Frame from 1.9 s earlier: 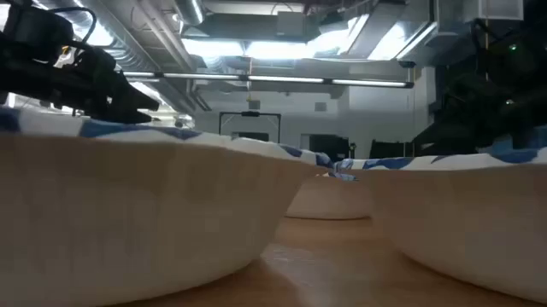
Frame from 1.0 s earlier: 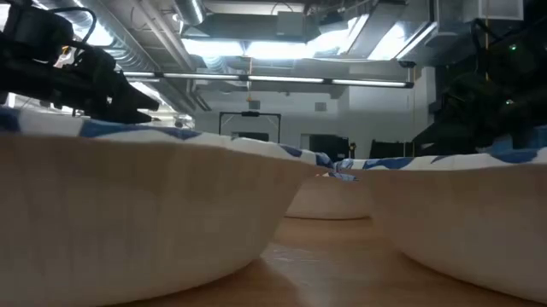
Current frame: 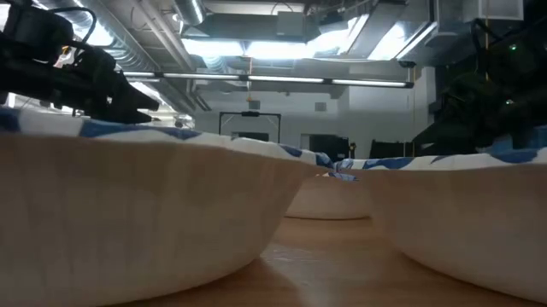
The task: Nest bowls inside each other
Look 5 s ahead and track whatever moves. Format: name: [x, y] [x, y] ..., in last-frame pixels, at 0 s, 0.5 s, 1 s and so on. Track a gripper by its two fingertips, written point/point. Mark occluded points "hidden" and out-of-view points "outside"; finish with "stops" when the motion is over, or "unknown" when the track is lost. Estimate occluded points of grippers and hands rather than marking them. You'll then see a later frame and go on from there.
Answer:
robot's left gripper: [152, 119]/[158, 107] [152, 119]/[158, 107] [151, 119]/[158, 107] [151, 113]/[159, 99] [158, 79]/[160, 68] [173, 122]/[169, 120] [160, 137]/[152, 141] [152, 154]/[137, 161] [149, 173]/[131, 182] [147, 179]/[141, 182] [150, 172]/[150, 172]

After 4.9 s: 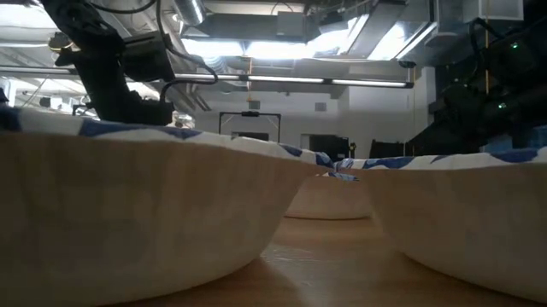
white paper bowl with blue pattern: hidden [215, 119] [200, 116] [191, 114] hidden hidden hidden hidden hidden hidden hidden
robot's left gripper: [147, 175]/[146, 175] [198, 110]/[198, 110] [184, 62]/[184, 62] [144, 145]/[144, 145] [144, 149]/[143, 149] [132, 151]/[122, 152] [159, 124]/[148, 124] [213, 74]/[211, 78] [188, 46]/[190, 42] [174, 59]/[177, 56] [172, 64]/[174, 61]
robot's right gripper: [406, 149]/[411, 158] [406, 150]/[412, 159] [406, 150]/[412, 159] [407, 153]/[413, 162] [408, 154]/[414, 163] [408, 155]/[414, 163] [408, 155]/[414, 163] [404, 145]/[411, 156] [396, 116]/[400, 130] [383, 73]/[382, 84] [342, 108]/[339, 114]

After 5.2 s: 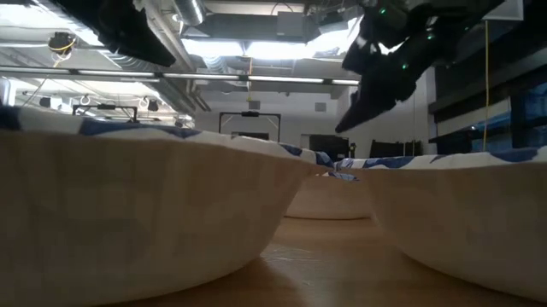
white paper bowl with blue pattern: hidden hidden hidden hidden hidden hidden hidden [251, 117] [210, 116] [150, 140] [149, 146]
robot's left gripper: [171, 65]/[173, 63] [168, 69]/[170, 67] [166, 70]/[169, 69] [162, 75]/[164, 75] [161, 77]/[162, 77] [161, 77]/[162, 77] [161, 77]/[162, 77] [161, 76]/[163, 76] [161, 76]/[163, 76] [159, 77]/[161, 78] [157, 80]/[158, 81]
robot's right gripper: [336, 134]/[334, 136] [332, 166]/[328, 162] [333, 187]/[330, 184] [324, 182]/[321, 179] [319, 179]/[316, 175] [322, 196]/[319, 191] [290, 157]/[290, 157] [248, 90]/[248, 90] [213, 109]/[213, 109] [169, 136]/[169, 136] [171, 142]/[170, 141]

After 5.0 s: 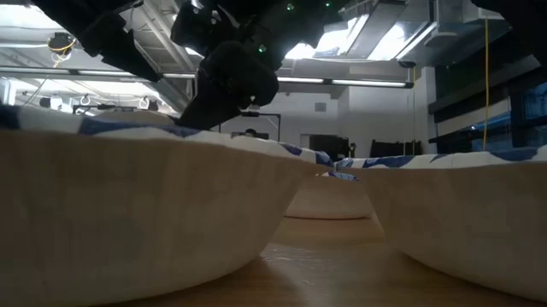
robot's left gripper: [157, 80]/[158, 81] [156, 74]/[157, 74] [147, 71]/[144, 64] [146, 69]/[142, 63] [89, 71]/[82, 59] [26, 106]/[11, 97] [21, 117]/[4, 111] [15, 137]/outside [5, 154]/outside [15, 163]/[0, 162] [22, 163]/[8, 162]
robot's right gripper: [171, 142]/[170, 141] [180, 109]/[180, 109] [225, 102]/[216, 111] [290, 80]/[283, 89] [316, 80]/[313, 90] [315, 85]/[314, 92] [327, 105]/[321, 114] [343, 83]/[335, 96] [352, 45]/[343, 63] stops

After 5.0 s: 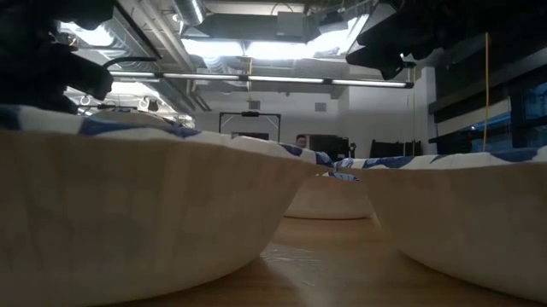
white paper bowl with blue pattern: hidden hidden hidden [75, 26] [102, 75] [158, 105] hidden hidden hidden hidden hidden
white paper bowl with blue pattern: [144, 145] [144, 145] hidden hidden [117, 101] [157, 98] hidden hidden hidden hidden hidden
robot's left gripper: [22, 163]/[8, 162] [13, 181]/outside outside [14, 88]/[14, 88] [105, 98]/[105, 98] [157, 92]/[157, 92] [150, 132]/[150, 132] [144, 147]/[147, 146] [146, 141]/[155, 138] [177, 91]/[186, 85] [176, 89]/[184, 84]
robot's right gripper: [353, 48]/[343, 64] [354, 49]/[344, 65] [354, 50]/[344, 66] [357, 57]/[346, 72] [358, 58]/[347, 73] [358, 58]/[347, 73] [358, 60]/[347, 75] [359, 61]/[348, 75] [356, 69]/[350, 82] [390, 69]/[387, 83] [390, 66]/[394, 79]

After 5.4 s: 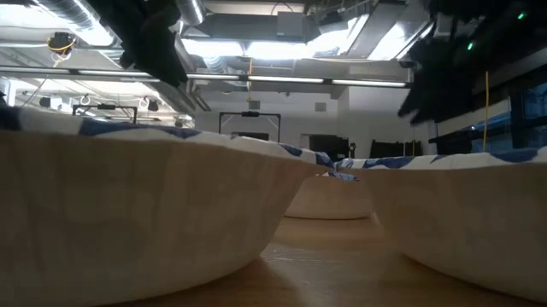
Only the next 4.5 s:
robot's right gripper: [396, 120]/[407, 127] [384, 155]/[396, 158] [391, 178]/[403, 177] [393, 183]/[403, 182] [397, 184]/[401, 184] [397, 196]/[403, 195] [389, 190]/[398, 190] [381, 184]/[388, 183] [387, 193]/[390, 192] [361, 170]/[361, 170]

